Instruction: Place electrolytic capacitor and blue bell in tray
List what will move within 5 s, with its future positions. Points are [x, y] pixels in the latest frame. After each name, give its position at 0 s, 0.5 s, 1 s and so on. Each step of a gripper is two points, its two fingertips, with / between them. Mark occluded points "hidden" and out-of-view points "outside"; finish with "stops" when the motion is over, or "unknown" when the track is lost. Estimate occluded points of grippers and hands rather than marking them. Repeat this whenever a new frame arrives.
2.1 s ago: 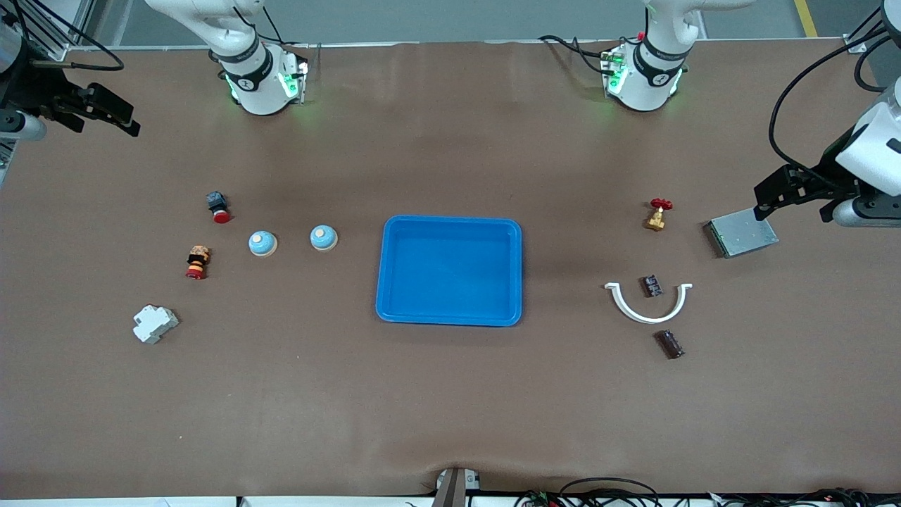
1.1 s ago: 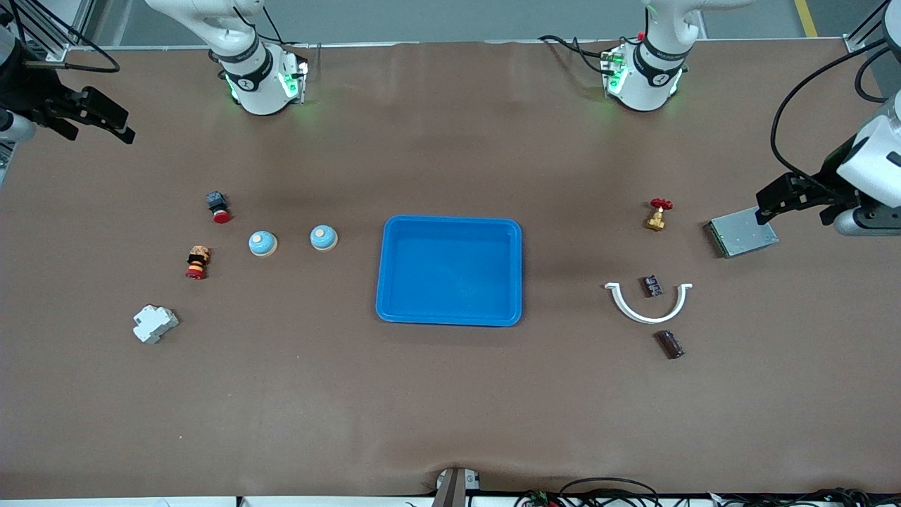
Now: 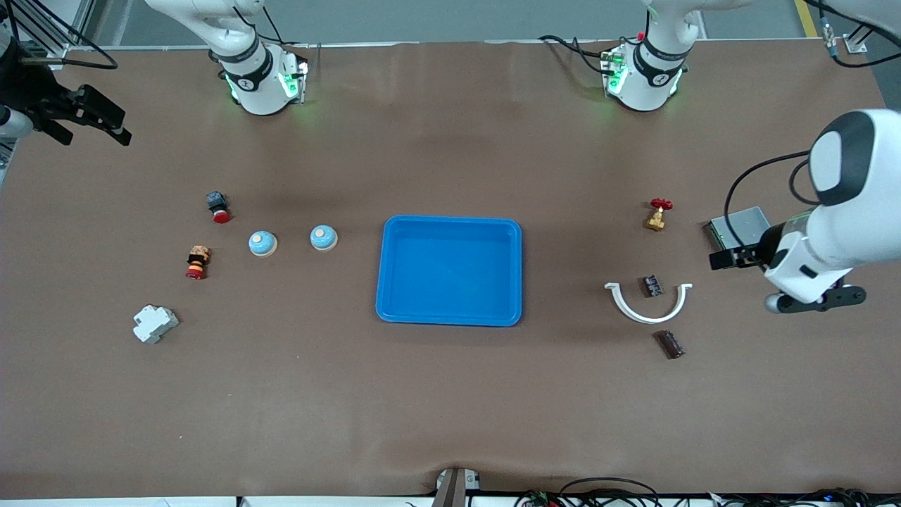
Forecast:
robot's left gripper: [715, 261]/[762, 253] [686, 272]/[728, 264] [659, 278]/[699, 269] [648, 292]/[685, 282] [642, 298]/[678, 286] [637, 296]/[671, 282] [635, 291]/[668, 277] [632, 289]/[665, 275] [634, 286]/[658, 276] [637, 284]/[648, 278] [641, 288]/[652, 282]

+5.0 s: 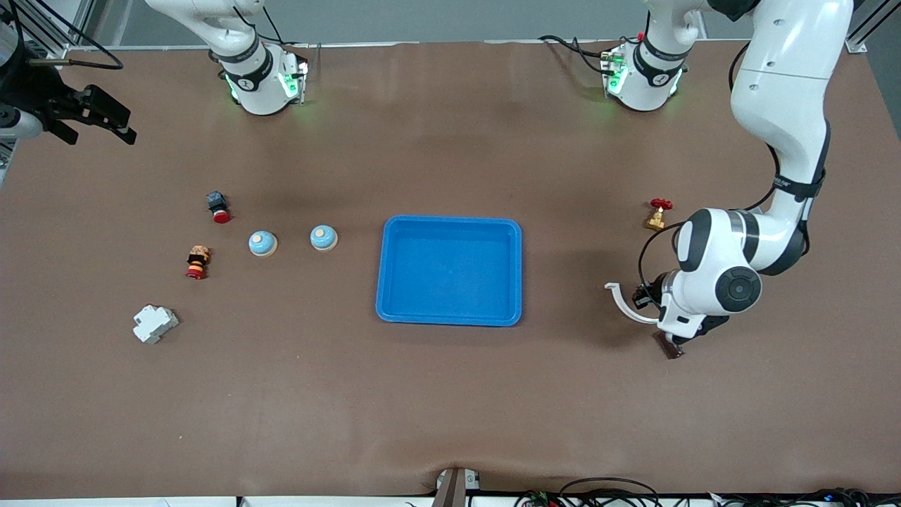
black electrolytic capacitor with grey stripe: [646, 292] [620, 279] [560, 260] [528, 261] [501, 264] [474, 267] [474, 263] hidden hidden hidden hidden
robot's left gripper: [640, 289]/[651, 282] [628, 269]/[640, 261] [561, 249]/[573, 238] [511, 246]/[521, 234] [482, 253]/[491, 241] [477, 264]/[485, 253] [478, 259]/[486, 249] [484, 252]/[492, 242] [486, 251]/[494, 241] [487, 251]/[495, 241] [478, 257]/[497, 235]
robot's right gripper: [79, 139]/[133, 138] [80, 139]/[134, 138] [80, 139]/[134, 138] [80, 139]/[134, 138] [81, 139]/[135, 138] [83, 139]/[137, 138] [88, 139]/[142, 137] [91, 140]/[145, 138] [91, 140]/[145, 138] [91, 140]/[145, 138] [108, 149]/[158, 148]

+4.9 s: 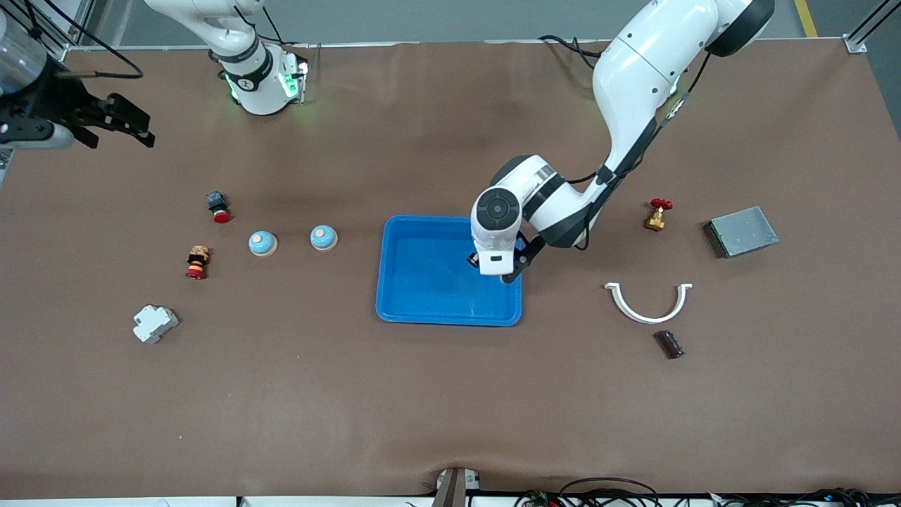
blue bell: [262, 244] [262, 244] [262, 244] [262, 244] [262, 244] [262, 244] [262, 244] [263, 243] [282, 238] [333, 252] [409, 260]
robot's left gripper: [482, 256]/[497, 238] [487, 259]/[515, 234] [570, 283]/[607, 262] [667, 305]/[707, 288] [682, 331]/[717, 312] [682, 335]/[713, 315] [676, 345]/[700, 320] [660, 348]/[684, 322] [666, 349]/[690, 322] [668, 348]/[688, 326] [667, 346]/[683, 328]
robot's right gripper: [99, 142]/[151, 141] [135, 169]/[181, 170] [177, 194]/[218, 199] [218, 225]/[254, 229] [241, 245]/[273, 249] [247, 247]/[279, 251] [249, 247]/[279, 250] [252, 247]/[276, 250] [266, 237]/[290, 245] [321, 248]/[346, 257] [396, 259]/[422, 266]

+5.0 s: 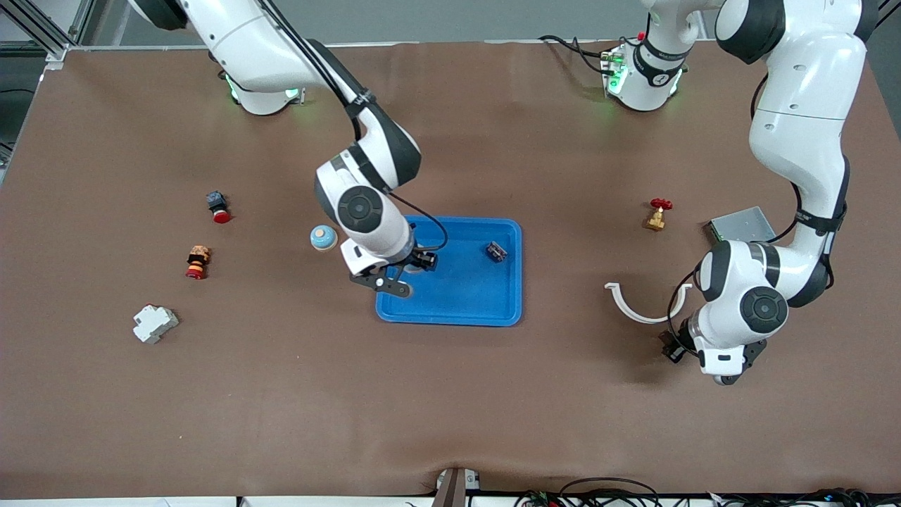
dark brown electrolytic capacitor: [670, 344] [681, 348] [675, 344] [656, 336] [604, 318] [552, 304] [526, 301] [500, 298] [485, 297] [478, 296] [477, 296]
robot's left gripper: [667, 346]/[682, 329] [677, 345]/[685, 335] [693, 345]/[701, 334] [675, 335]/[683, 323] [594, 314]/[602, 302] [549, 297]/[556, 284] [517, 298]/[524, 286] [498, 301]/[505, 289] [487, 303]/[493, 292] [478, 302]/[485, 291] [477, 301]/[483, 290]
robot's right gripper: [398, 258]/[424, 266] [401, 258]/[426, 265] [400, 261]/[424, 268] [395, 254]/[427, 267] [369, 240]/[405, 251] [315, 244]/[352, 250] [301, 241]/[337, 244] [299, 236]/[334, 239] stops

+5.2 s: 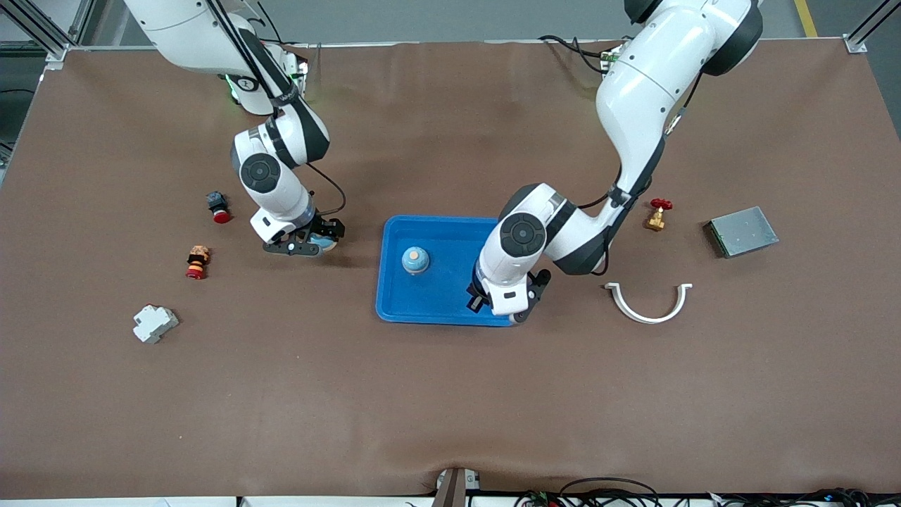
dark brown electrolytic capacitor: [477, 296] [480, 293] [484, 292] [487, 292] [485, 289] [479, 285] [476, 282] stops
blue bell: [324, 238] [321, 242] [350, 261] [380, 280] [397, 289] [407, 291] stops
robot's left gripper: [477, 300]/[484, 289] [481, 294]/[487, 284] [488, 288]/[495, 278] [491, 287]/[497, 277] [490, 287]/[497, 276] [482, 282]/[489, 272] [476, 279]/[483, 269] [473, 283]/[485, 265] [483, 288]/[507, 259] [535, 277]/[570, 254] [601, 254]/[645, 236]
robot's right gripper: [302, 235]/[334, 237] [308, 238]/[332, 240] [329, 253]/[354, 257] [368, 273]/[393, 281] [383, 283]/[407, 291] [395, 282]/[418, 291] [396, 283]/[419, 292] [397, 285]/[420, 294] [391, 284]/[423, 298] [382, 276]/[417, 290] [326, 262]/[365, 276]

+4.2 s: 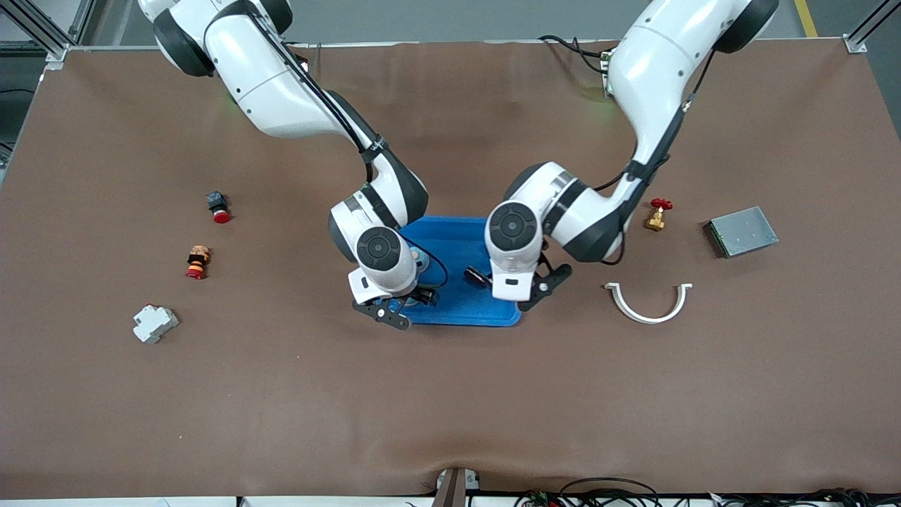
robot's left gripper: [501, 282]/[531, 256] [567, 269]/[606, 248] [642, 236]/[688, 222] [711, 208]/[759, 202] [730, 194]/[779, 191] [733, 176]/[783, 171] [741, 182]/[797, 182] [738, 197]/[790, 196] stops
robot's right gripper: [391, 285]/[425, 299] [354, 268]/[391, 282] [291, 252]/[333, 262] [221, 234]/[265, 238] [153, 217]/[201, 219] [129, 194]/[177, 198] [105, 159]/[154, 164] [72, 134]/[126, 138] [44, 146]/[102, 151] [45, 154]/[103, 159] [47, 157]/[105, 162]

